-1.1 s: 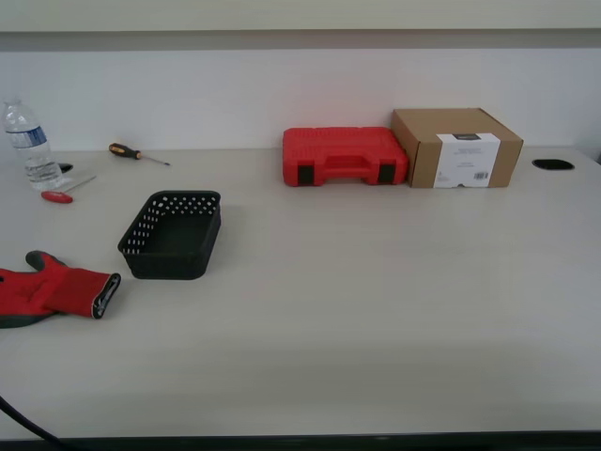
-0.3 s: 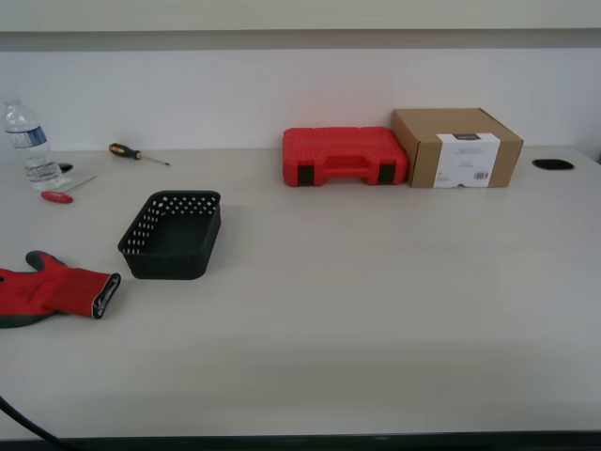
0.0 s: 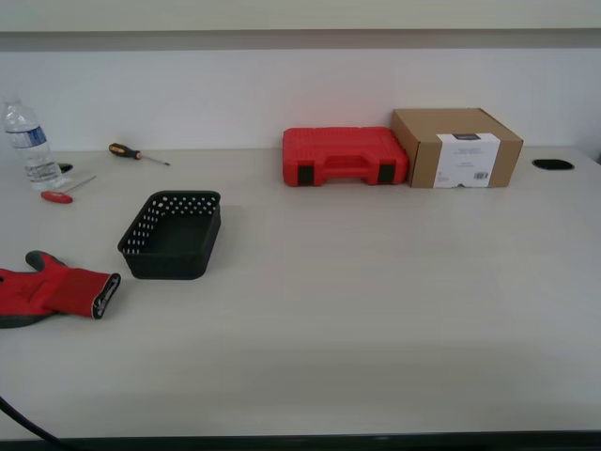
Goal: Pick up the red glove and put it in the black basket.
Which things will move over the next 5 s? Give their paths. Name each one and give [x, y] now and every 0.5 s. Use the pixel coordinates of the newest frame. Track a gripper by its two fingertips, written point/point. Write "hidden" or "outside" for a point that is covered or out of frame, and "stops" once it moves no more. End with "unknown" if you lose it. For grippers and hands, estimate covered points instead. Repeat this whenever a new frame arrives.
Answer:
red and black glove: [43, 291] [43, 291] [43, 291] [43, 291] [43, 291] [43, 293] [38, 292] [50, 263] [77, 215] [142, 194] [163, 232]
robot's left gripper: outside outside [16, 204]/[16, 204] [21, 284]/[23, 283] [13, 269]/[52, 259] [42, 267]/[62, 261] [63, 302]/[82, 295] [86, 251]/[86, 250] [80, 178]/[81, 178] [157, 164]/[158, 164] [177, 203]/[177, 203]

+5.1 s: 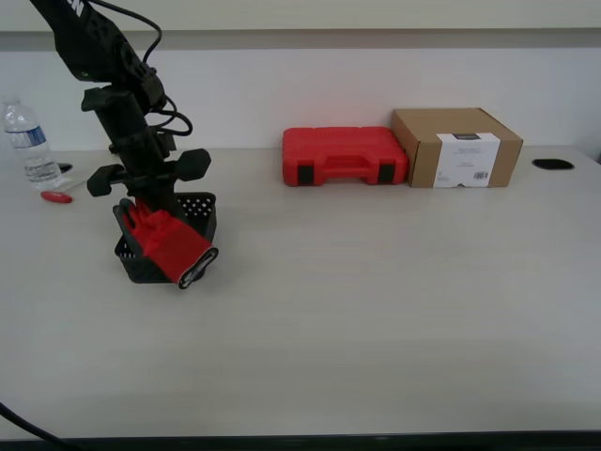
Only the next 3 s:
red and black glove: [164, 242] [172, 237] [172, 224] [160, 224] stops
black perforated basket: [167, 239] [166, 237] [161, 237] [150, 241] stops
robot's left gripper: [178, 216]/[178, 216] [184, 226]/[185, 226] [166, 208]/[190, 205] [165, 144]/[183, 142] outside outside outside

